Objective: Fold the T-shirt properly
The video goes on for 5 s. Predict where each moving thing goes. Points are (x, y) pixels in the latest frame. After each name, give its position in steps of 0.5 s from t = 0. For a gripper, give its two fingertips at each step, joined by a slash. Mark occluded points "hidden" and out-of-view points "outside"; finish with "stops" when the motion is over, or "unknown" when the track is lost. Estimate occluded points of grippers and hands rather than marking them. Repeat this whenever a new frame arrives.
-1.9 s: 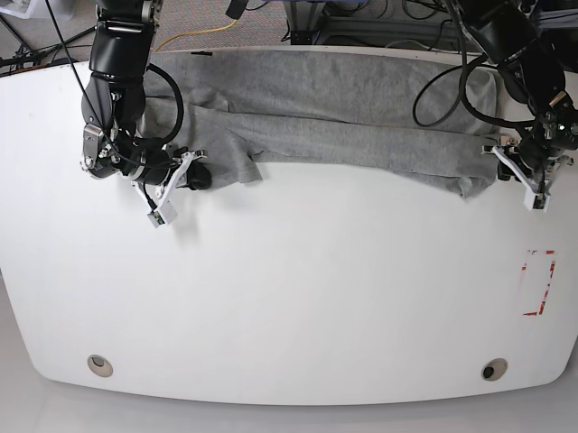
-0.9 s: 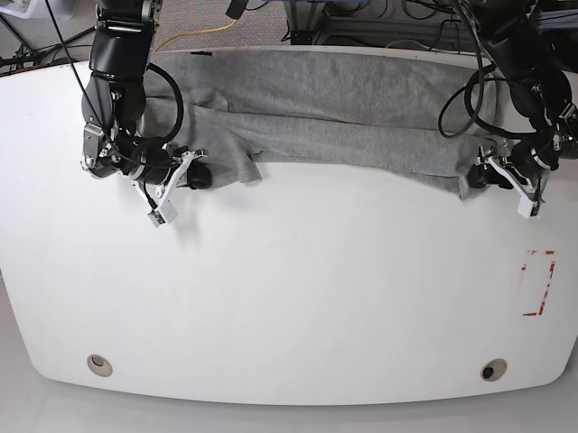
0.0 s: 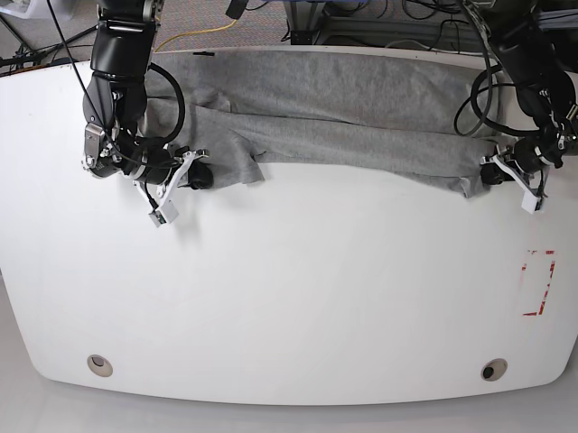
grey T-shirt with black lettering: (316, 115) (314, 117) (312, 116) (314, 112) (311, 109) (307, 108) (304, 107) stops
robot's left gripper: (489, 183)/(488, 183) (498, 193)/(497, 193) (506, 181)/(505, 181) (508, 149)/(507, 149) (526, 120)/(525, 120) (517, 98)/(517, 98) (521, 109)/(512, 107) (521, 154)/(508, 152) (514, 154)/(495, 154) (495, 132)/(476, 128) (486, 131)/(485, 131)
robot's right gripper: (207, 184)/(206, 184) (194, 204)/(193, 204) (174, 194)/(172, 194) (173, 151)/(172, 151) (170, 116)/(168, 116) (175, 89)/(174, 89) (167, 75)/(165, 75) (183, 65)/(150, 79) (184, 98)/(151, 111) (208, 94)/(173, 109) (192, 107)/(189, 108)

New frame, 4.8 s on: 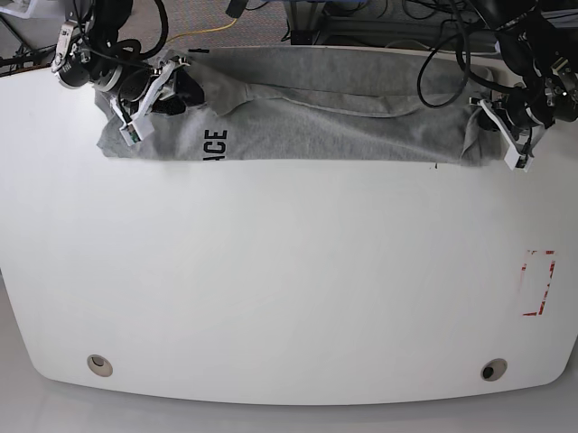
grey T-shirt with black lettering: (302, 106) (302, 104) (303, 102) (303, 103) (302, 108) (300, 113) (302, 121) (307, 133) (311, 144) (312, 149) (312, 149)
robot's left gripper: (486, 130)/(484, 130) (507, 140)/(506, 140) (516, 98)/(515, 98) (531, 111)/(504, 106) (466, 118)/(439, 106) (478, 132)/(452, 120) (474, 167)/(450, 156) (476, 180)/(452, 168) (481, 217)/(456, 206) (549, 187)/(522, 184) (526, 162)/(500, 164)
robot's right gripper: (199, 103)/(182, 110) (192, 108)/(190, 109) (192, 112)/(189, 112) (187, 121)/(184, 122) (188, 117)/(185, 118) (188, 109)/(186, 110) (182, 137)/(180, 137) (182, 157)/(180, 157) (177, 168)/(175, 167) (177, 164)/(175, 163) (176, 162)/(174, 162)

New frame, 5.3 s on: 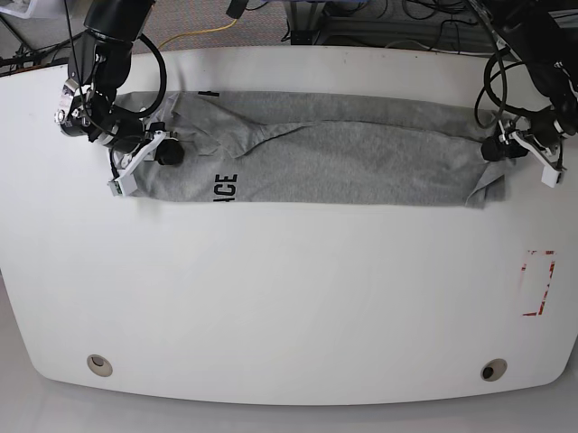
grey T-shirt with black lettering: (312, 149) (312, 149) (309, 149) (286, 153) (274, 153) (264, 152) (263, 152) (264, 152) (269, 152) (270, 152) (261, 167)
robot's left gripper: (513, 159)/(490, 163) (484, 165)/(471, 166) (481, 171)/(477, 171) (385, 185)/(381, 182) (365, 177)/(359, 173) (311, 179)/(291, 157) (395, 197)/(372, 179) (407, 156)/(403, 153) (411, 156)/(409, 155) (400, 156)/(398, 154) (361, 159)/(359, 159)
robot's right gripper: (176, 161)/(174, 161) (177, 161)/(174, 161) (178, 160)/(176, 160) (179, 161)/(177, 161) (179, 161)/(176, 161) (179, 161)/(177, 161) (168, 185)/(150, 184) (117, 165)/(101, 154) (156, 160)/(140, 151) (163, 153)/(162, 152) (147, 173)/(145, 173)

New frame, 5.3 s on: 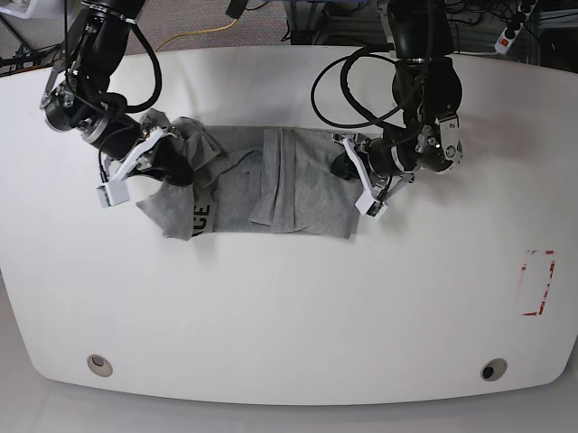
grey T-shirt with black lettering: (255, 179) (257, 177) (259, 177) (264, 176) (268, 175) (269, 175) (270, 174) (271, 174) (275, 175) (285, 178) (294, 180)
robot's left gripper: (337, 164)/(336, 163) (312, 157)/(310, 156) (311, 156)/(310, 155) (311, 157)/(303, 153) (397, 191)/(388, 187) (474, 176)/(464, 173) (447, 180)/(437, 175) (340, 183)/(331, 173) (301, 153)/(294, 142) (326, 165)/(319, 155) (350, 199)/(343, 190)
robot's right gripper: (189, 182)/(186, 182) (258, 196)/(255, 196) (263, 214)/(261, 214) (283, 206)/(261, 207) (259, 186)/(237, 192) (303, 146)/(293, 149) (341, 172)/(331, 177) (236, 224)/(228, 226) (214, 242)/(207, 243) (215, 211)/(209, 213) (227, 171)/(221, 175)

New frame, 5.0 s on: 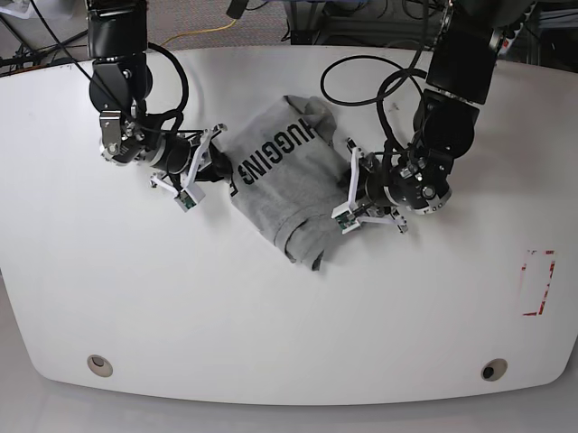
grey T-shirt with black lettering: (294, 180) (341, 184) (367, 187) (365, 187) (371, 198) (436, 186) (515, 168) (576, 153) stops
robot's left gripper: (350, 199)/(343, 190) (385, 228)/(378, 218) (398, 240)/(389, 230) (376, 217)/(345, 204) (382, 196)/(350, 191) (517, 185)/(489, 183) outside/(563, 159) outside/(552, 193) (514, 220)/(480, 216) (463, 153)/(427, 150) (441, 40)/(405, 35)
robot's right gripper: (227, 171)/(221, 175) (289, 143)/(283, 148) (320, 136)/(314, 142) (272, 168)/(265, 173) (248, 174)/(241, 180) (230, 184)/(223, 189) (230, 184)/(223, 190) (216, 191)/(209, 197) (206, 190)/(198, 195) (167, 135)/(159, 138) (161, 51)/(154, 53)

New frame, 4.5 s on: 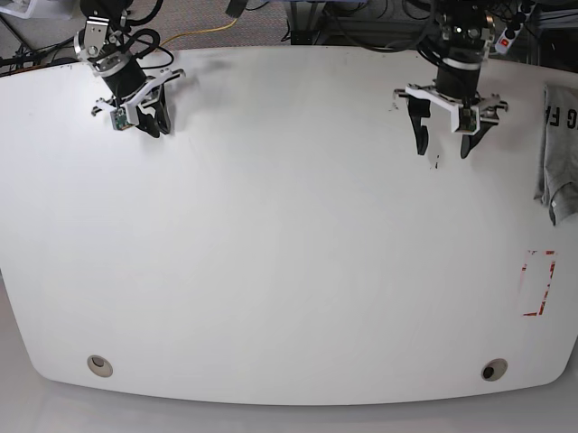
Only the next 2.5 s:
robot's left gripper: (463, 153)/(427, 150) (441, 40)/(405, 35) outside outside outside (410, 2)/(386, 3)
robot's right gripper: (167, 135)/(159, 138) (161, 51)/(154, 53) outside outside (221, 9)/(214, 9) (212, 23)/(206, 22)

